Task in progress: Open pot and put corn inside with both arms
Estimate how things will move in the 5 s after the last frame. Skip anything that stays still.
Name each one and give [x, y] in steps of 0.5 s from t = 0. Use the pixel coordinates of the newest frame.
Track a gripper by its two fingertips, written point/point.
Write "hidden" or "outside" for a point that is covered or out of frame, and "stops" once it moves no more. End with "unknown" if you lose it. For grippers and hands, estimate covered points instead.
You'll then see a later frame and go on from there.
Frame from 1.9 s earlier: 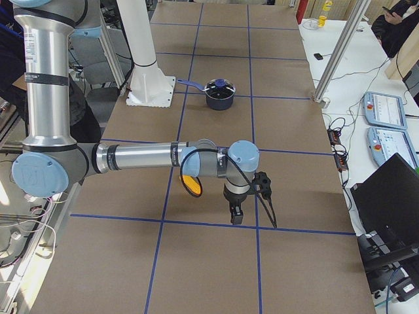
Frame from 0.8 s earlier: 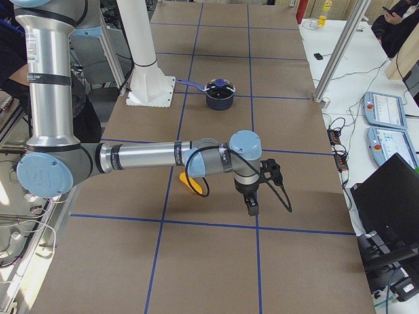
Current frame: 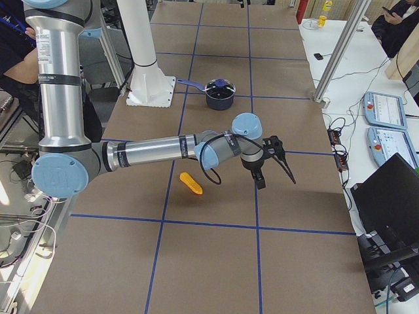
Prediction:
glass lid with blue knob: [220, 88] [220, 88] [220, 88] [220, 88] [220, 88] [220, 88] [220, 85] [219, 73] [218, 54] [219, 38] [222, 37]
robot's left gripper: [250, 8]/[244, 10] [250, 31]/[247, 34] [236, 53]/[234, 60] [229, 72]/[228, 81] [225, 78]/[225, 88] [222, 81]/[222, 90] [221, 81]/[221, 88] [219, 68]/[218, 74] [222, 46]/[218, 52] [223, 34]/[218, 38] [226, 26]/[220, 30]

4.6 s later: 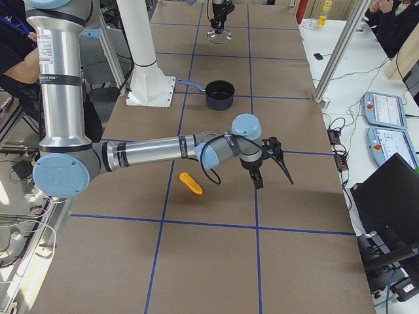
glass lid with blue knob: [219, 35] [223, 37] [227, 38] stops
robot's left gripper: [223, 31]/[218, 35] [227, 27]/[221, 30] [231, 32]/[225, 35] [234, 33]/[227, 37] [240, 19]/[234, 24] outside/[238, 2] outside stops
robot's right gripper: [251, 167]/[258, 186] [251, 167]/[258, 186] [251, 166]/[258, 185] [251, 166]/[258, 185] [252, 165]/[259, 184] [255, 158]/[262, 177] [249, 148]/[253, 167] [225, 161]/[223, 179] [210, 173]/[204, 190] [203, 172]/[197, 187] [197, 175]/[190, 189]

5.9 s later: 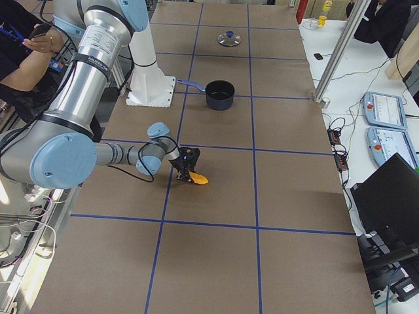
yellow corn cob: [194, 177] [207, 146] [218, 116] [219, 103] [220, 90] [219, 92] stops
robot's right gripper: [196, 176]/[193, 182] [205, 149]/[204, 155] [218, 111]/[217, 118] [227, 81]/[227, 87] [226, 74]/[226, 86] [230, 73]/[230, 88] [253, 89]/[254, 103] [267, 123]/[271, 139] [246, 177]/[248, 197] [229, 205]/[227, 229] [229, 210]/[227, 234]

